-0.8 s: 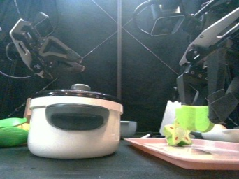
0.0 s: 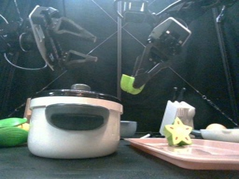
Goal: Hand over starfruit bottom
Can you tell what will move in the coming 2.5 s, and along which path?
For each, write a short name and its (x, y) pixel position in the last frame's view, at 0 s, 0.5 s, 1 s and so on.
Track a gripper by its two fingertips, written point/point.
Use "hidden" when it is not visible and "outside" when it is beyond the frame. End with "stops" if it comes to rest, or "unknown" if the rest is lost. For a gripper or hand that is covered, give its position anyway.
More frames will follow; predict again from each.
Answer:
green starfruit half: (132, 84) (120, 71) (119, 70) (118, 73) (118, 75) (118, 77)
left gripper: (96, 40)/(97, 59) (108, 51)/(102, 75) (118, 56)/(111, 80) (119, 61)/(112, 81) (121, 66)/(114, 82) (122, 70)/(115, 83)
right gripper: (132, 81)/(136, 87) (121, 68)/(122, 74) (120, 67)/(121, 72) (120, 70)/(120, 75) (120, 73)/(120, 78) (119, 75)/(120, 80)

